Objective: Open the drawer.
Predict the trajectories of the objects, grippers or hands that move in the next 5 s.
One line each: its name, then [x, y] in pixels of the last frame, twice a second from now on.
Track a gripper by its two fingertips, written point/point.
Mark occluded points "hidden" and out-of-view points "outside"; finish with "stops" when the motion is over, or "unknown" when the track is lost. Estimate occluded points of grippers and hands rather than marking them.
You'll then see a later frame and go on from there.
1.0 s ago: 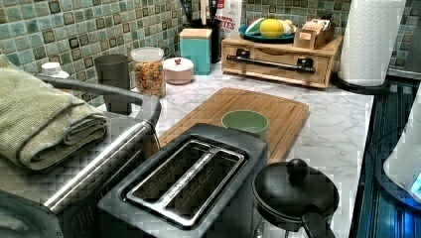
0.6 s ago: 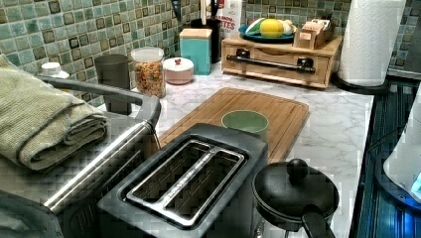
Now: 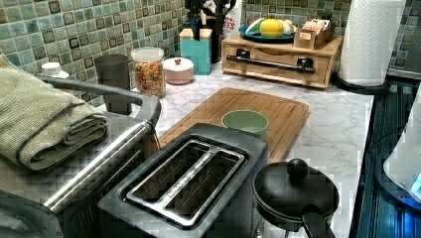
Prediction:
robot gripper: [197, 40]/[218, 32] [217, 44]/[232, 35] [226, 39]/[243, 30] [232, 45]/[247, 34] [245, 52]/[258, 39] [253, 59]/[265, 45] [249, 65]/[262, 53] [255, 73]/[270, 60] [257, 80]/[273, 66] [257, 82]/[274, 69] [255, 80]/[273, 68]

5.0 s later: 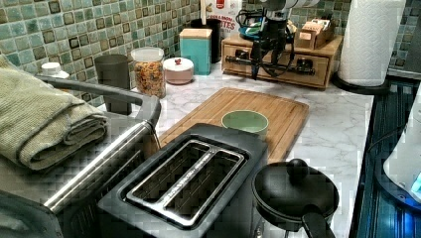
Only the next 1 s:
wooden drawer with black handle: [281, 58] [272, 66] [266, 71]
robot gripper: [255, 80]/[273, 68] [235, 92]/[256, 81] [228, 102]/[249, 90]

